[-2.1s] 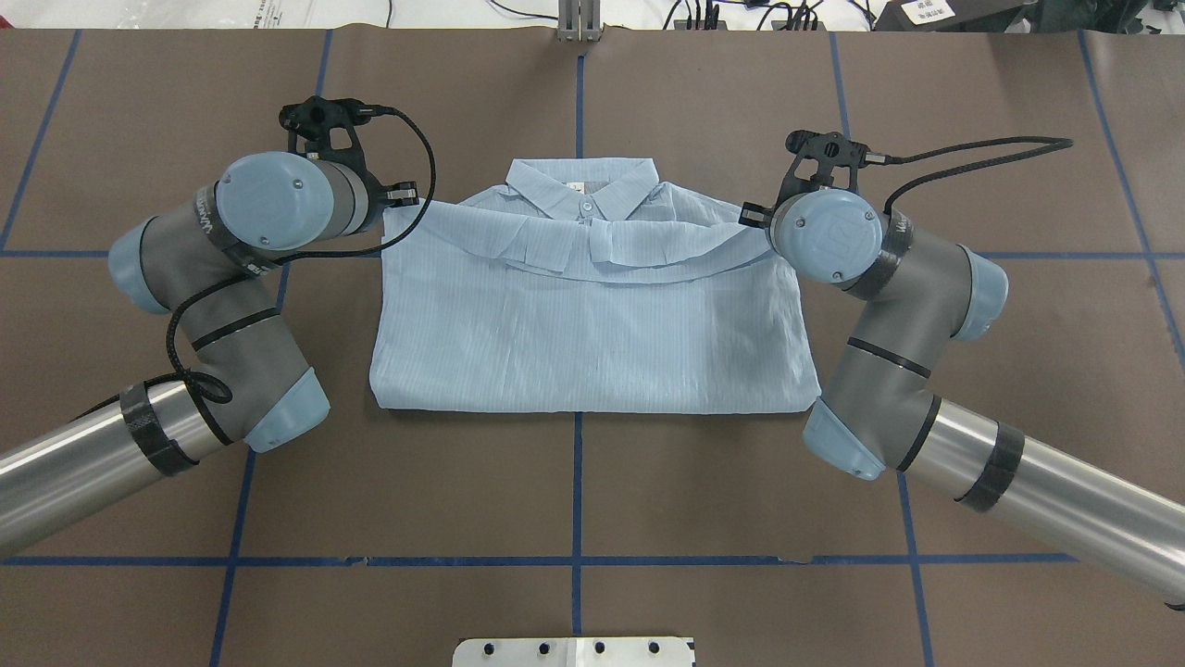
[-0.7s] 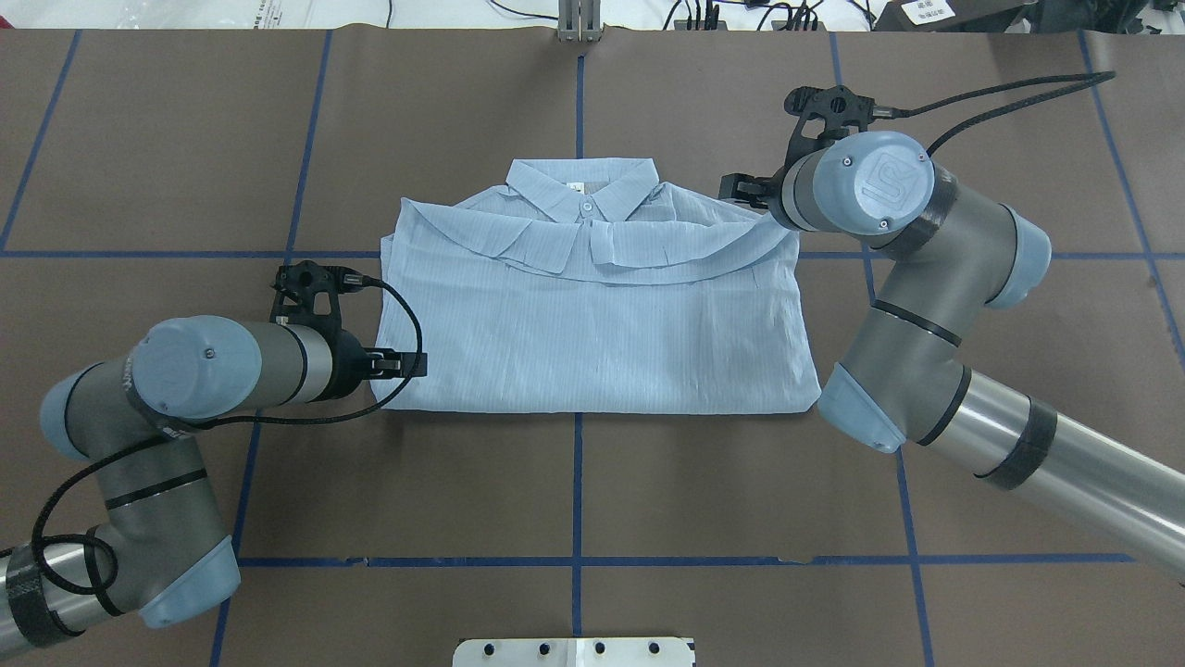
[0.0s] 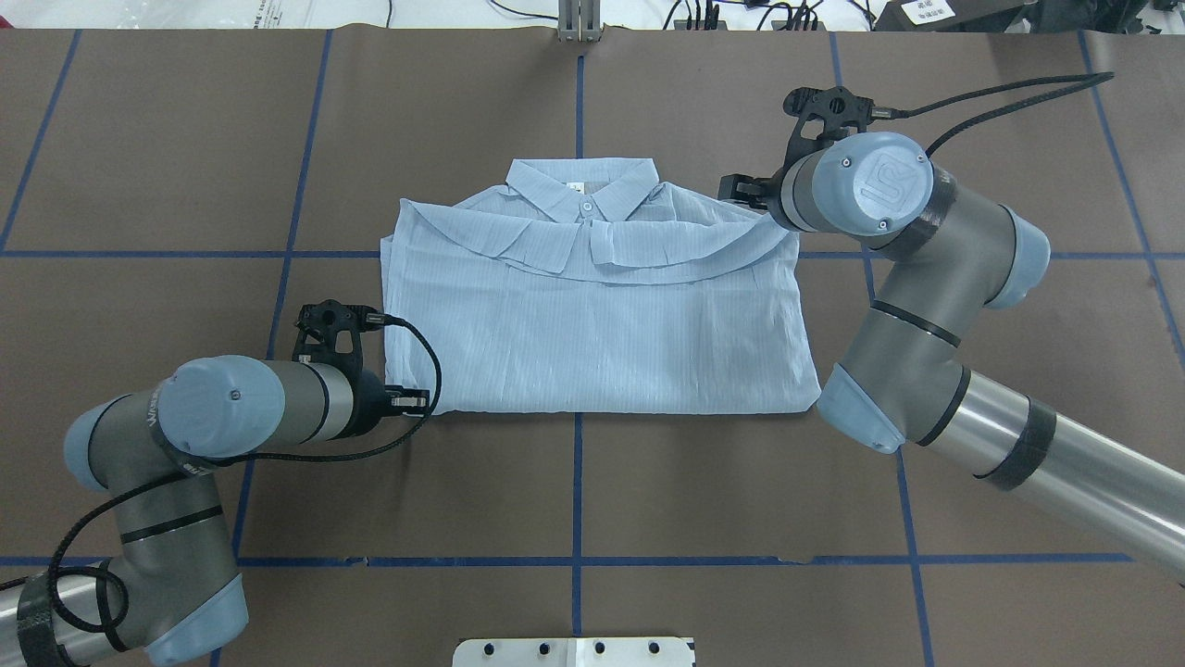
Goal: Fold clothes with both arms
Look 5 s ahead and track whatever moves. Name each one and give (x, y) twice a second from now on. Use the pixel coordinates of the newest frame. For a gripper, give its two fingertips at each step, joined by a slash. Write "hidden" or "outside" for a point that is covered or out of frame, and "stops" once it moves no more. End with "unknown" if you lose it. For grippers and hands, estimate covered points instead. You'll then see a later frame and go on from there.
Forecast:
light blue collared shirt: (592, 296) (545, 300) (497, 292) (444, 263) (392, 234) (385, 230) (385, 230) (385, 230) (386, 230) (433, 257) (480, 284)
robot's left gripper: (400, 396)/(430, 398) (377, 372)/(377, 372) (244, 210)/(245, 210) (273, 74)/(273, 75) (251, 43)/(272, 48) (219, 55)/(284, 71) (217, 57)/(283, 73) (217, 58)/(282, 74) (212, 61)/(278, 77) (210, 64)/(276, 80) (209, 72)/(275, 89)
robot's right gripper: (738, 196)/(805, 207) (734, 197)/(801, 208) (707, 207)/(775, 220) (674, 222)/(742, 237) (598, 225)/(664, 247) (533, 211)/(588, 246) (517, 219)/(558, 248) (513, 226)/(549, 251) (516, 228)/(543, 247) (525, 243)/(526, 244) (621, 290)/(623, 291)

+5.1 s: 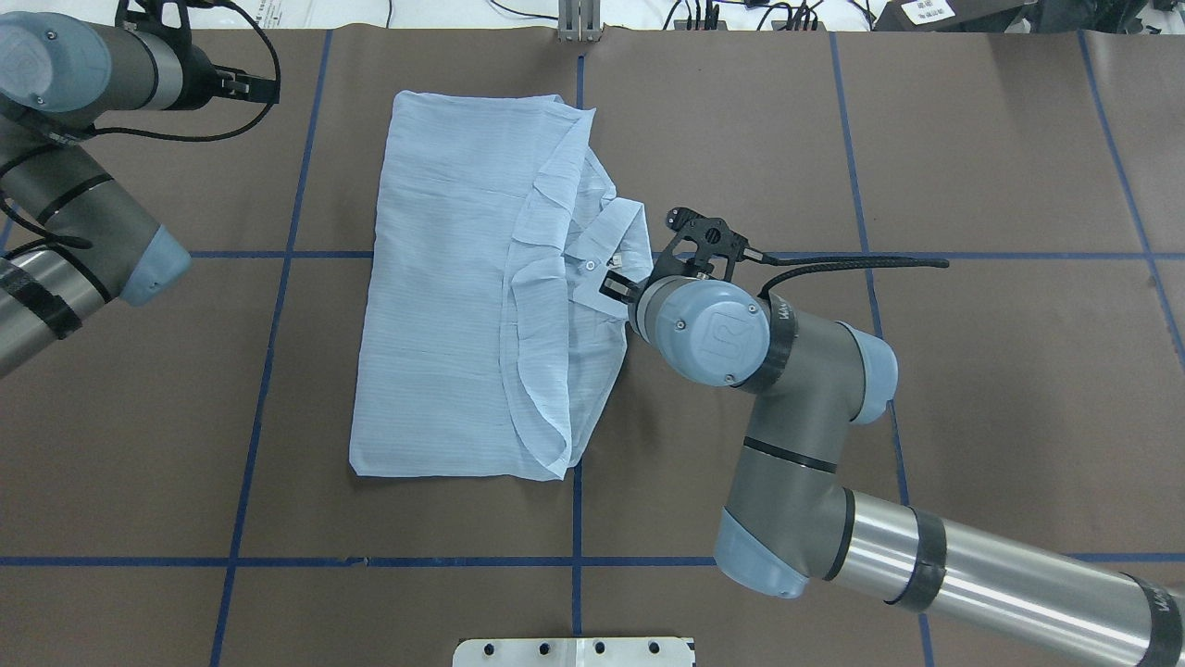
light blue collared shirt: (489, 289) (530, 299) (554, 302) (557, 302) stops
robot's right gripper: (638, 296)/(639, 297) (685, 297)/(686, 298) (713, 293)/(715, 294) (672, 286)/(715, 293) (584, 334)/(656, 328) (574, 394)/(634, 372) (590, 406)/(631, 386) (597, 412)/(636, 390) (611, 404)/(644, 384) (694, 372)/(710, 361) (760, 373)/(799, 350)

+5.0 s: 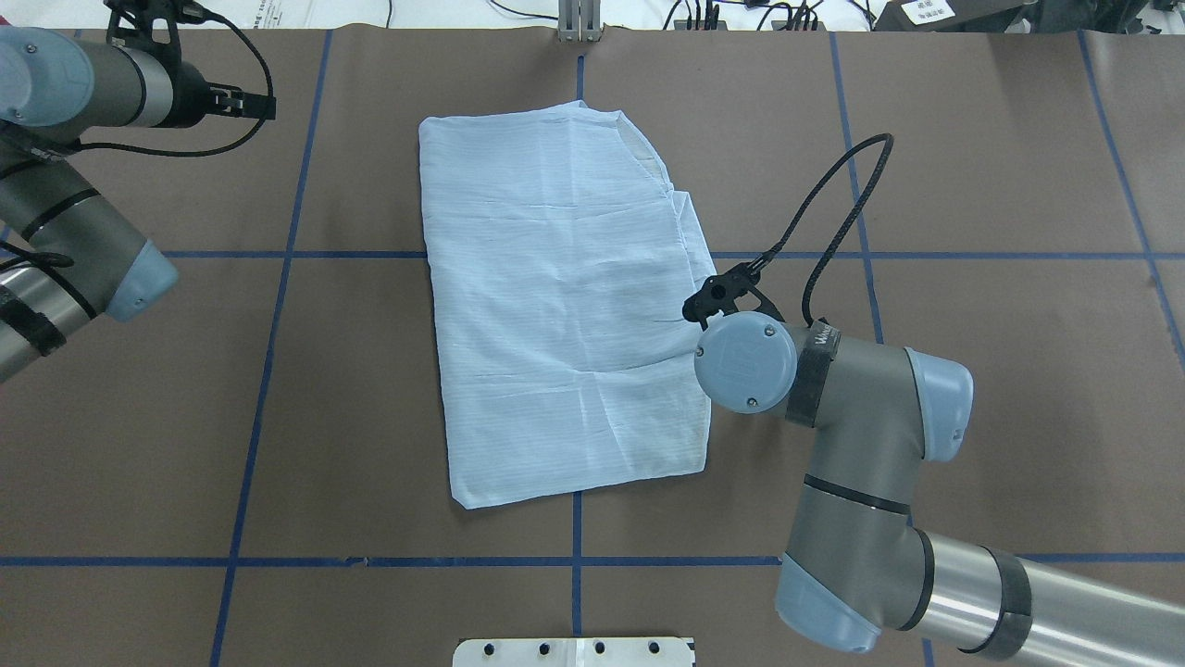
robot's left gripper: (209, 94)/(274, 107) (262, 134)/(322, 139) (383, 312)/(441, 305) (424, 430)/(488, 418) (454, 483)/(501, 474) (456, 487)/(491, 480) (450, 482)/(487, 475) (447, 483)/(486, 476) (452, 485)/(485, 480) (474, 480)/(474, 480) (477, 477)/(477, 477)
robot's right gripper: (762, 373)/(798, 351) (687, 338)/(757, 320) (688, 326)/(755, 330) (718, 332)/(783, 342) (720, 330)/(786, 340) (720, 331)/(785, 340) (719, 331)/(784, 340) (719, 331)/(784, 341) (719, 331)/(784, 341) (713, 330)/(778, 342) (653, 379)/(705, 412)

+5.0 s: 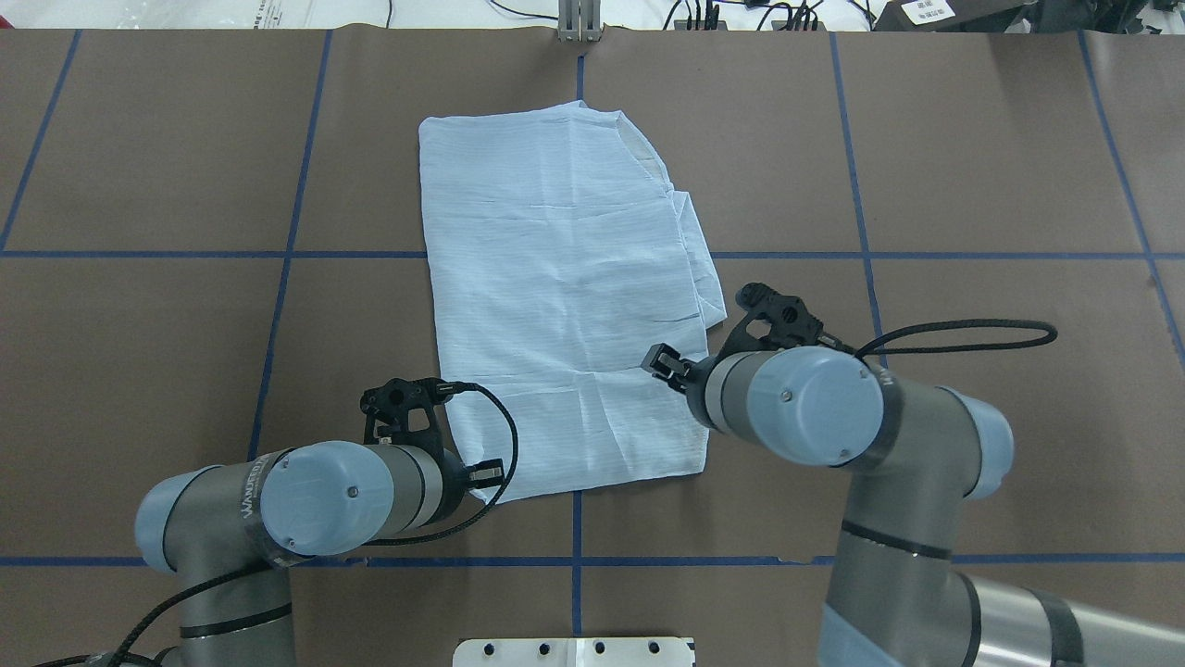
light blue collared shirt: (565, 306) (565, 306) (565, 306) (565, 306) (565, 306) (566, 305) (568, 304) (576, 353) (578, 372) (573, 349) (573, 330)
robot's left gripper: (476, 477)/(477, 477) (478, 477)/(478, 477) (479, 476)/(480, 476) (480, 475)/(480, 475) (480, 475)/(481, 475) (481, 475)/(482, 475) (488, 476)/(489, 476) (497, 500)/(498, 500) (475, 520)/(476, 520) (462, 382)/(463, 382) (442, 272)/(442, 272)
robot's right gripper: (660, 369)/(714, 402) (624, 447)/(671, 487) (620, 446)/(664, 487) (621, 440)/(663, 478) (631, 437)/(656, 462) (627, 437)/(628, 438) (629, 422)/(630, 423) (656, 472)/(657, 473) (646, 464)/(647, 465) (615, 345)/(616, 346) (585, 262)/(586, 263)

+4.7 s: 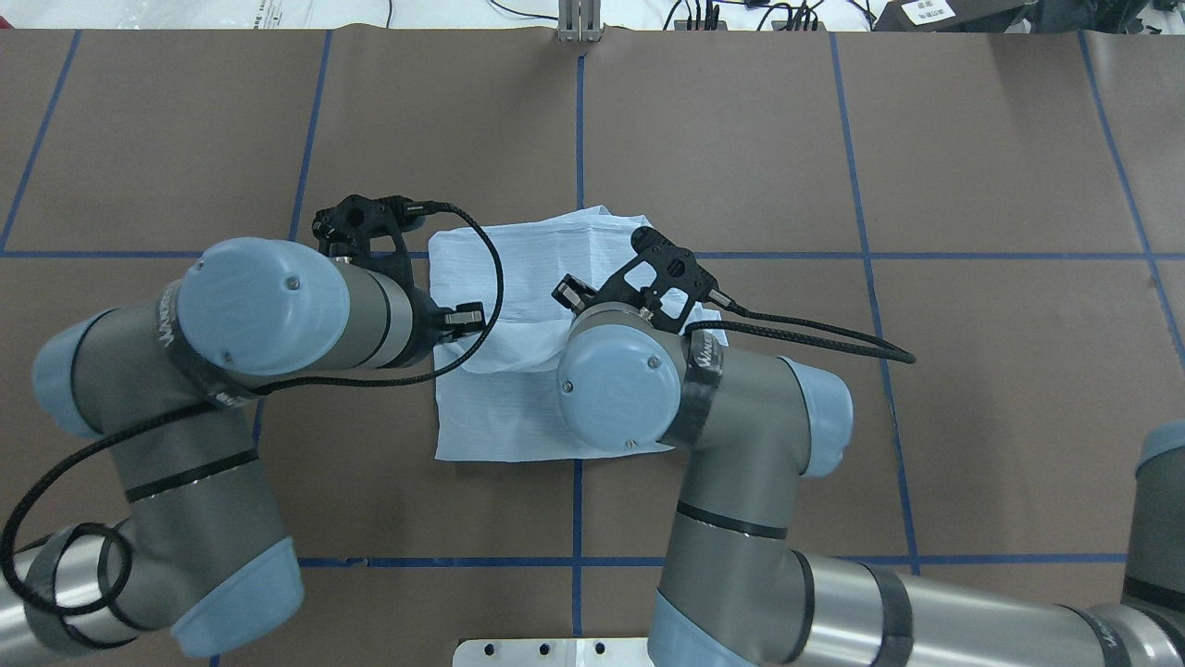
light blue collared shirt: (572, 343) (574, 323) (569, 311) (567, 308) stops
robot's left gripper: (451, 331)/(452, 331) (442, 251)/(442, 251) (445, 230)/(446, 230) (438, 228)/(447, 226) (423, 237)/(486, 232) (417, 262)/(480, 260) (398, 191)/(459, 188) (360, 135)/(422, 136) (349, 154)/(412, 158) stops
robot's right gripper: (606, 308)/(607, 309) (582, 245)/(582, 246) (586, 235)/(587, 236) (573, 219)/(593, 230) (568, 182)/(631, 207) (620, 176)/(686, 193) (631, 181)/(697, 196) (630, 188)/(695, 204) (596, 209)/(658, 224) (588, 223)/(635, 235) (593, 232)/(633, 240)

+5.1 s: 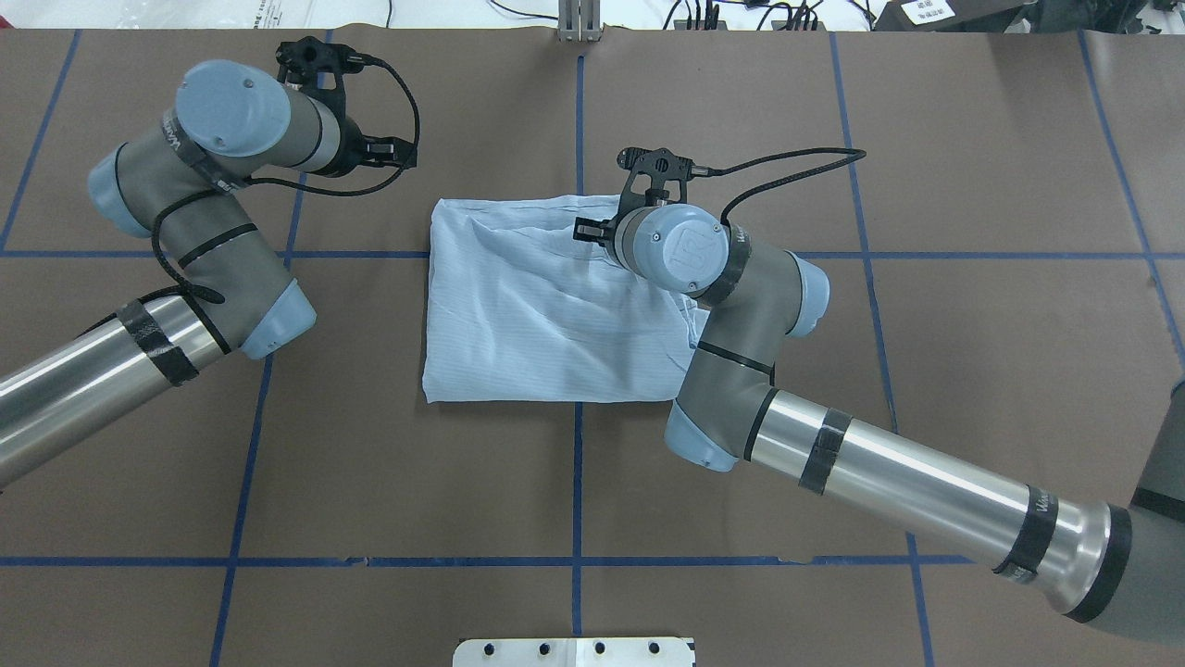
robot's left gripper: (344, 157)/(407, 161) (344, 157)/(407, 161) (344, 157)/(407, 161) (345, 156)/(408, 160) (347, 153)/(411, 157) (348, 153)/(411, 158) (348, 154)/(411, 158) (349, 155)/(412, 158) (351, 154)/(414, 158) (319, 172)/(386, 181) (152, 174)/(231, 208)
robot's right gripper: (594, 231)/(633, 238) (592, 222)/(629, 228) (597, 217)/(634, 222) (594, 212)/(627, 216) (595, 216)/(622, 219) (602, 219)/(625, 221) (612, 215)/(613, 215) (639, 203)/(639, 203) (629, 194)/(651, 195) (632, 144)/(698, 151) (854, 96)/(931, 88)

